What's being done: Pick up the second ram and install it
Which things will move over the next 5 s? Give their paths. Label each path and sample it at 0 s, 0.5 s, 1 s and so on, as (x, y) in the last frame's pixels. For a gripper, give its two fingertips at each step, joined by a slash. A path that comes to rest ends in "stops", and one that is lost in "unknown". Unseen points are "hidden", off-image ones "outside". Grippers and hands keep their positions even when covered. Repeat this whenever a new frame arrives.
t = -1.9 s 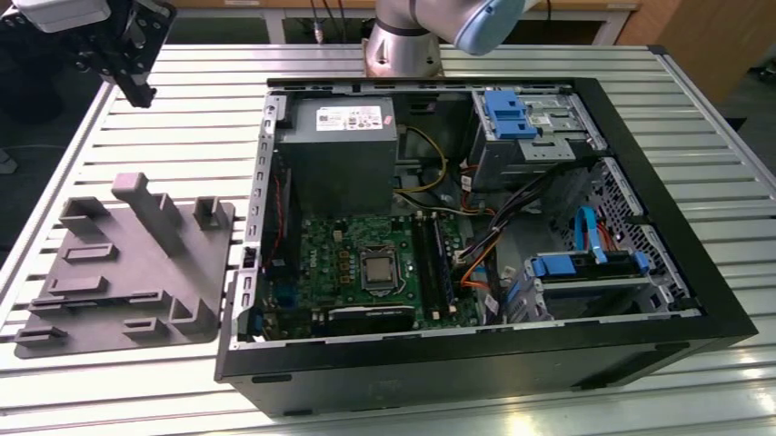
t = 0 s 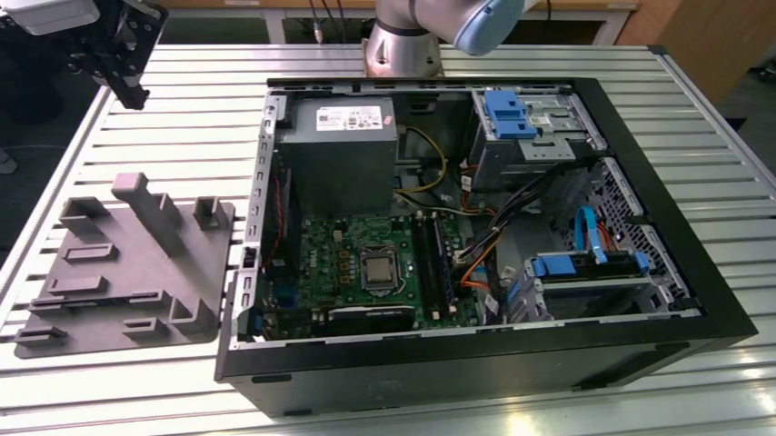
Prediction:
gripper: (138, 109)/(138, 109) (136, 109)/(135, 109) (134, 109)/(133, 109) (131, 110)/(131, 110) (129, 110)/(128, 110) (127, 110)/(126, 110) (124, 111)/(124, 111) (121, 111)/(121, 111) (119, 112)/(118, 112) stops

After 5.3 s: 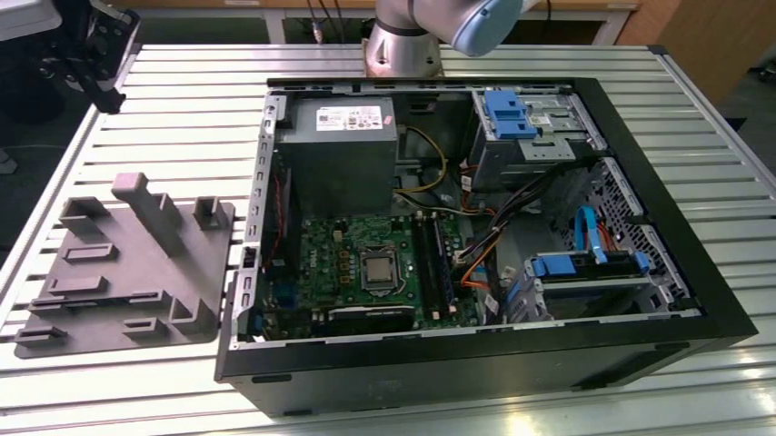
gripper: (114, 112)/(114, 112) (113, 113)/(112, 113) (111, 113)/(110, 113) (108, 114)/(108, 114) (106, 114)/(105, 114) (104, 114)/(103, 114) (101, 115)/(101, 115) (99, 115)/(98, 115) (96, 115)/(96, 115) stops

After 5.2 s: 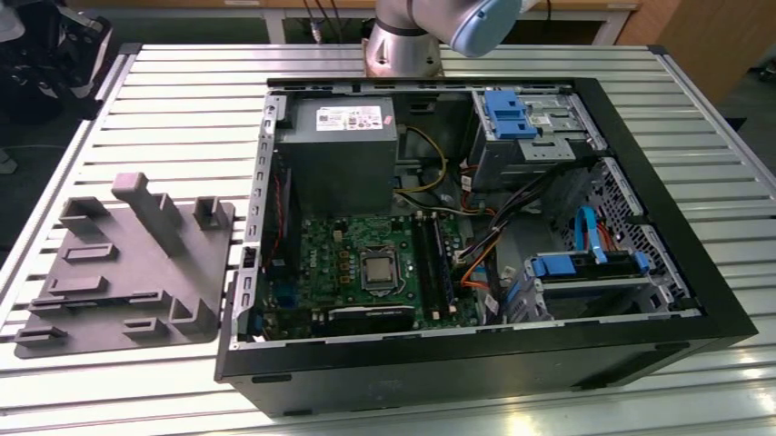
gripper: (91, 119)/(90, 119) (89, 121)/(88, 121) (86, 123)/(86, 123) (84, 125)/(84, 125) (82, 127)/(82, 127) (80, 128)/(80, 128) (78, 130)/(77, 130) (76, 131)/(75, 131) (74, 132)/(73, 132) (71, 134)/(71, 134) (69, 136)/(68, 136)

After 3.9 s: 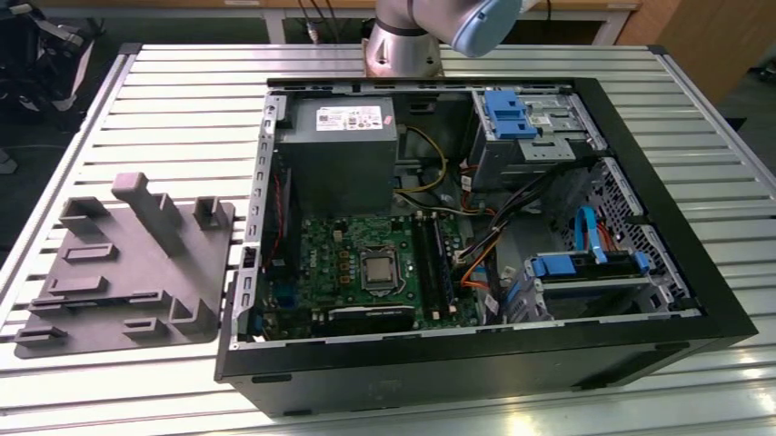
gripper: (74, 132)/(74, 132) (72, 133)/(71, 133) (69, 135)/(69, 135) (67, 137)/(66, 137) (65, 139)/(64, 139) (62, 141)/(61, 141) (60, 143)/(59, 143) (57, 145)/(56, 145) (55, 147)/(54, 147) stops

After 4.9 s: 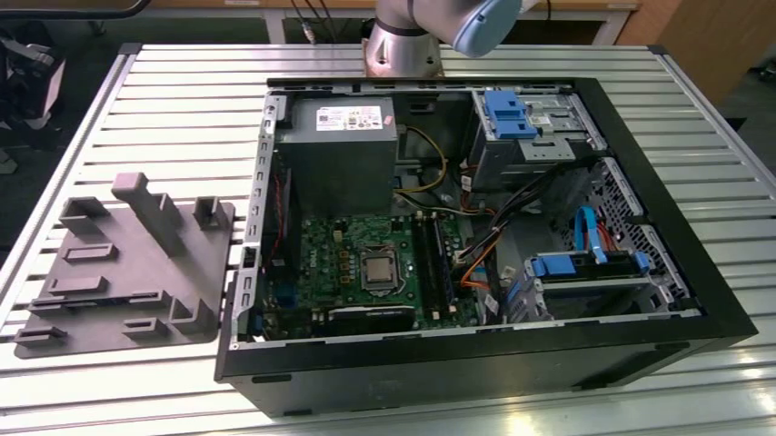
gripper: (51, 150)/(50, 150) (48, 151)/(48, 151) (46, 153)/(46, 153) (44, 155)/(43, 155) (43, 158)/(42, 158) (41, 160)/(41, 160) (40, 162)/(39, 162) (38, 164)/(38, 164) (37, 167)/(36, 167) stops

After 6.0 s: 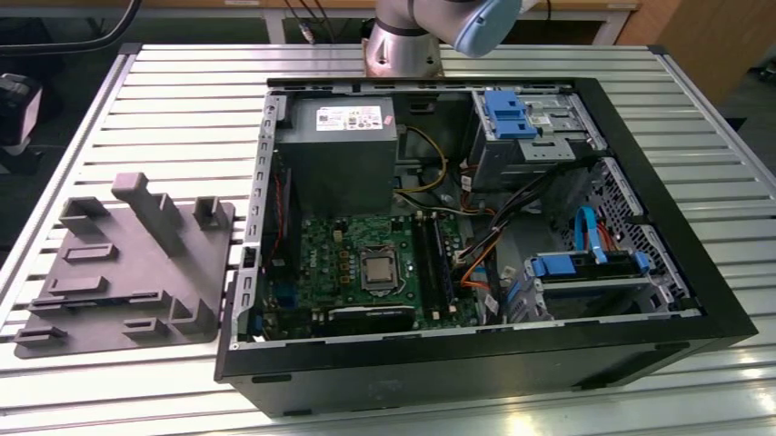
gripper: (31, 174)/(30, 174) (30, 176)/(29, 176) (28, 178)/(28, 178) (27, 180)/(26, 180) (26, 182)/(25, 182) (25, 184)/(24, 184) (24, 186)/(23, 186) (23, 187)/(23, 187) (23, 188)/(22, 188) stops

